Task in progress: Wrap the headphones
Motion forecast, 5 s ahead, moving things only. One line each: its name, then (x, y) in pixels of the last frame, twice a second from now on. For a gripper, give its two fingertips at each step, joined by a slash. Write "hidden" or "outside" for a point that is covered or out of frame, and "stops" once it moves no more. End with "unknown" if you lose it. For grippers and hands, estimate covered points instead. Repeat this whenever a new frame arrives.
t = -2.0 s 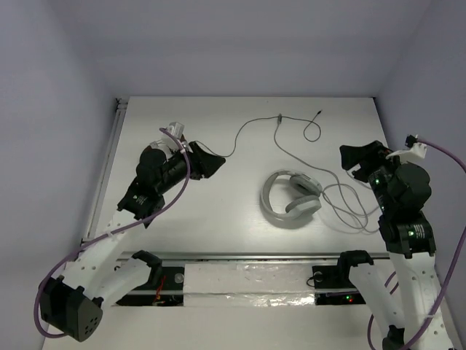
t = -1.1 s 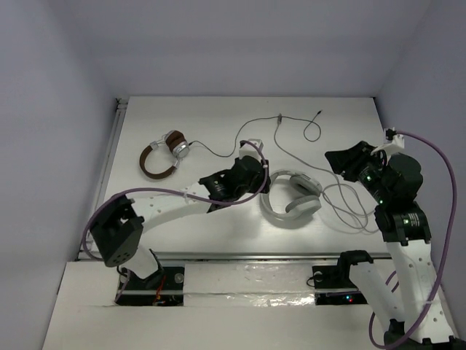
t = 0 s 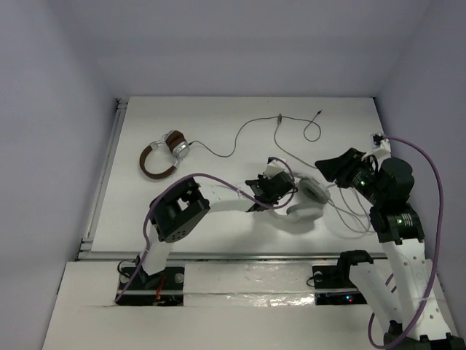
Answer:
white headphones with grey cable: (297, 198) (254, 152) (238, 136) (239, 112) (241, 94) (237, 90) (226, 157) (249, 188) (265, 202) (265, 189) (267, 175)
robot's left gripper: (267, 194)/(267, 194) (222, 152)/(223, 152) (205, 130)/(206, 130) (206, 102)/(207, 102) (206, 91)/(207, 91) (204, 72)/(205, 72) (189, 161)/(190, 161) (226, 182)/(226, 183) (243, 187)/(244, 187) (240, 171)/(241, 171) (239, 159)/(240, 159)
robot's right gripper: (317, 161)/(325, 163) (307, 157)/(315, 158) (287, 149)/(296, 146) (274, 181)/(278, 172) (272, 176)/(276, 170) (273, 182)/(273, 182) (304, 115)/(304, 115) (261, 112)/(261, 112) (260, 142)/(260, 142) (272, 143)/(272, 143) (256, 161)/(262, 159)

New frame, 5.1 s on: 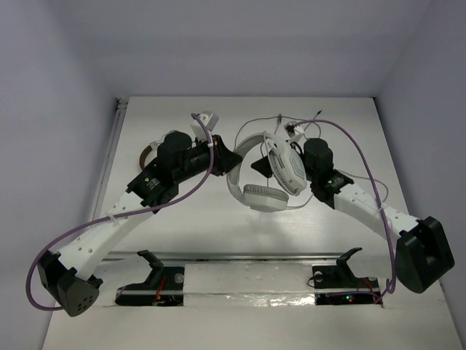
white headphones with grey cable: (267, 173) (269, 161) (271, 143) (272, 140) (272, 144) (272, 148) (267, 136) (243, 110) (238, 134) (246, 174) (252, 197)
robot's left gripper: (240, 157)/(240, 157) (240, 150)/(240, 150) (241, 135)/(242, 135) (239, 131)/(240, 131) (238, 139)/(238, 139) (239, 143)/(240, 143) (234, 125)/(235, 125) (205, 111)/(206, 111) (201, 134)/(202, 134) (215, 175)/(215, 175) (219, 182)/(220, 183)
robot's right gripper: (252, 164)/(260, 161) (243, 170)/(249, 165) (247, 189)/(248, 187) (266, 166)/(277, 163) (257, 164)/(269, 162) (250, 164)/(254, 162) (254, 175)/(254, 175) (256, 204)/(256, 204) (251, 207)/(251, 207) (254, 192)/(254, 192) (268, 179)/(268, 179)

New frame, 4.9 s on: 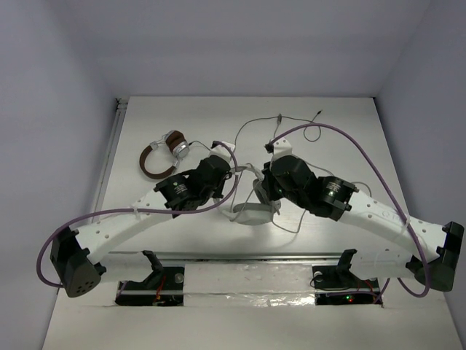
white headphones with grey cable: (251, 197) (254, 199) (251, 206) (254, 211) (257, 203) (264, 191) (265, 182) (274, 150) (264, 118) (245, 125) (237, 191)
robot's left gripper: (217, 182)/(218, 182) (223, 186)/(224, 186) (222, 187)/(223, 188) (227, 188)/(228, 189) (225, 179)/(226, 179) (236, 167)/(237, 167) (241, 158)/(241, 158) (239, 134)/(240, 134) (225, 116)/(227, 115) (206, 124)/(208, 124) (205, 172)/(206, 172)
robot's right gripper: (265, 181)/(265, 181) (271, 179)/(275, 177) (285, 167)/(290, 166) (290, 168)/(293, 168) (292, 170)/(296, 171) (273, 176)/(276, 176) (252, 176)/(256, 175) (246, 195)/(249, 194) (227, 225)/(228, 224) (216, 246)/(216, 246) (241, 218)/(241, 218)

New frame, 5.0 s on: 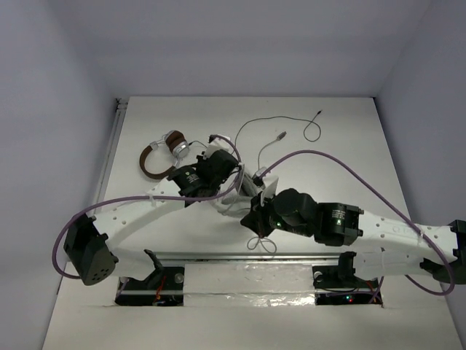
white headphones with grey cable: (237, 191) (240, 205) (245, 211) (250, 209) (257, 195) (267, 165) (269, 149) (259, 135) (240, 146) (242, 184) (245, 204)
robot's left gripper: (205, 172)/(206, 173) (208, 187)/(209, 188) (218, 192)/(219, 193) (224, 183)/(226, 184) (232, 168)/(233, 169) (237, 145)/(238, 145) (239, 135)/(239, 135) (226, 122)/(227, 122) (201, 135)/(202, 135) (210, 166)/(211, 166) (215, 183)/(216, 183)
robot's right gripper: (241, 218)/(241, 218) (268, 192)/(268, 192) (282, 175)/(286, 174) (282, 175)/(287, 174) (264, 187)/(267, 186) (252, 195)/(255, 193) (243, 199)/(244, 198) (223, 226)/(223, 225) (217, 240)/(217, 240) (230, 231)/(230, 231) (260, 209)/(260, 208)

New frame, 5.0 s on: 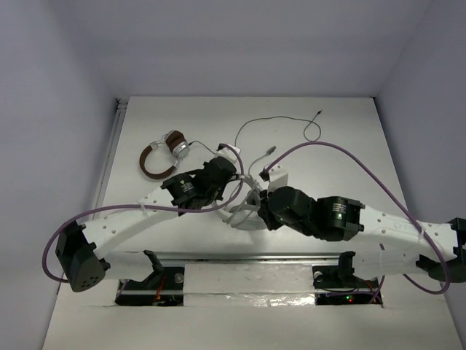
white headphones with grey cable: (245, 204) (248, 219) (252, 219) (256, 214) (261, 203) (268, 192) (274, 184) (279, 151) (262, 122) (248, 150) (234, 168)
robot's left gripper: (215, 183)/(216, 183) (226, 194)/(227, 195) (234, 188)/(235, 189) (236, 185)/(238, 185) (241, 171)/(242, 172) (248, 157)/(249, 158) (252, 149)/(253, 150) (252, 123)/(253, 123) (224, 109)/(226, 109) (221, 134)/(222, 134) (210, 146)/(211, 146)
robot's right gripper: (260, 209)/(260, 208) (271, 191)/(275, 189) (276, 181)/(280, 181) (274, 176)/(278, 176) (268, 176)/(274, 175) (262, 175)/(269, 173) (257, 175)/(261, 174) (246, 187)/(247, 187) (240, 216)/(240, 216) (257, 220)/(258, 220) (276, 209)/(277, 209)

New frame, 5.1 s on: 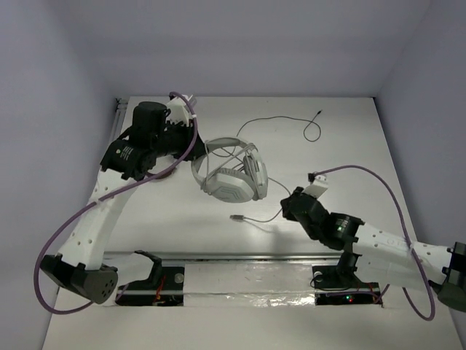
white headphones with grey cable: (231, 171) (228, 179) (227, 159) (238, 132) (244, 127) (247, 151) (251, 181) (258, 200) (259, 211) (261, 210) (261, 206)
robot's left gripper: (206, 148)/(207, 149) (204, 156)/(205, 156) (200, 137)/(201, 137) (209, 119)/(210, 118) (206, 121)/(207, 120) (209, 135)/(211, 135) (218, 167)/(219, 167) (225, 189)/(226, 189) (226, 194)/(227, 194) (228, 192)/(229, 192) (228, 188)/(230, 188)
robot's right gripper: (284, 200)/(284, 200) (310, 155)/(311, 155) (303, 176)/(303, 176) (271, 184)/(271, 184) (231, 193)/(232, 193) (217, 201)/(218, 201) (230, 196)/(231, 196) (252, 177)/(255, 179) (271, 163)/(274, 166) (273, 171)/(283, 177) (282, 174)/(286, 177)

